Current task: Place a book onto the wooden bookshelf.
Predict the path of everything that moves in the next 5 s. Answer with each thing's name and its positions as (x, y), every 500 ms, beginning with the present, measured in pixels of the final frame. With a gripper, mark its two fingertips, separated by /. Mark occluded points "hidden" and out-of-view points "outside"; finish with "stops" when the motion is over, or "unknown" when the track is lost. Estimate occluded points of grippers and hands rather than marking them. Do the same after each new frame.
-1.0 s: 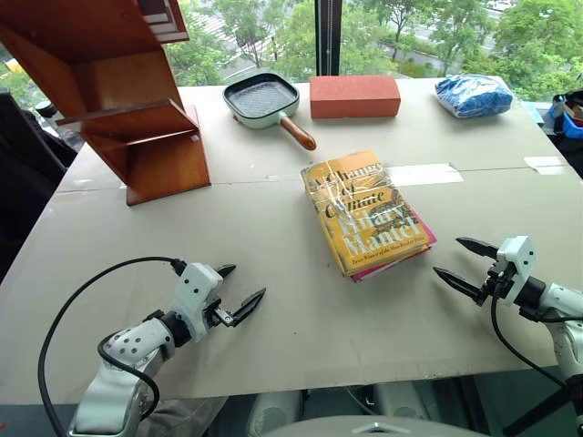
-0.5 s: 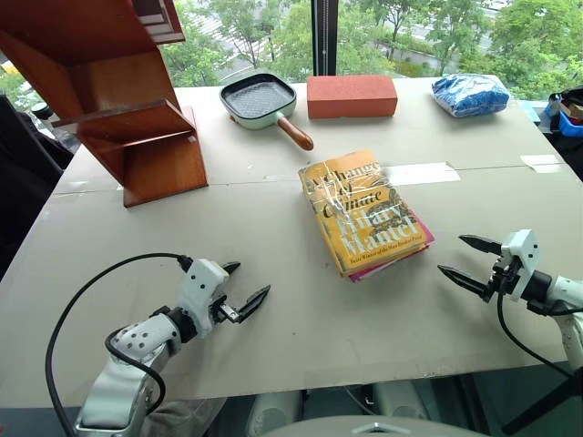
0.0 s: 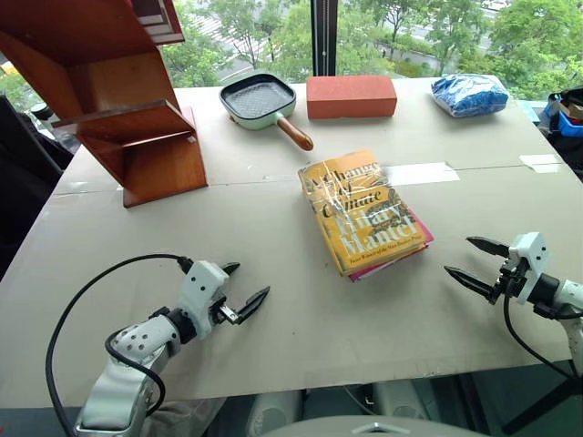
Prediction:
yellow book: (367, 212) (367, 212) (367, 212) (367, 212) (361, 213) (347, 224) (347, 224) (321, 171) (289, 105) (256, 39) (200, 58)
left gripper: (240, 264)/(271, 286) (242, 258)/(271, 280) (248, 246)/(274, 274) (256, 233)/(277, 268) (261, 231)/(280, 268) (261, 235)/(280, 270) (308, 254)/(322, 250) (285, 199)/(297, 196) (246, 128)/(257, 135) (206, 56)/(217, 75) (155, 63)/(163, 82)
right gripper: (465, 238)/(444, 266) (467, 232)/(445, 259) (445, 208)/(430, 227) (417, 183)/(411, 191) (392, 176)/(390, 179) (377, 188)/(375, 191) (434, 184)/(415, 217) (432, 169)/(415, 211) (424, 141)/(409, 183) (416, 113)/(404, 156) (416, 100)/(397, 139)

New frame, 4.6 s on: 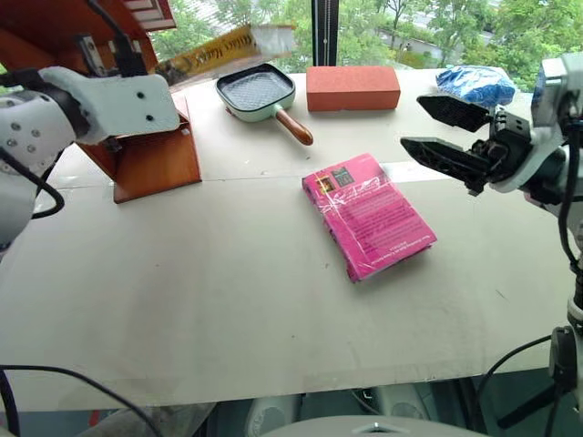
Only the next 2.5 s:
yellow book: (223, 56) (194, 59) (164, 61) (136, 67) (131, 70) (126, 73)
left gripper: (175, 66)/(184, 84) (150, 63)/(158, 81) (125, 60)/(131, 79) (100, 63)/(106, 82) (87, 61)/(97, 86) (75, 60)/(87, 90)
right gripper: (416, 99)/(400, 139) (416, 100)/(396, 139) (416, 100)/(392, 139) (418, 98)/(390, 137) (419, 88)/(391, 127) (421, 78)/(392, 117)

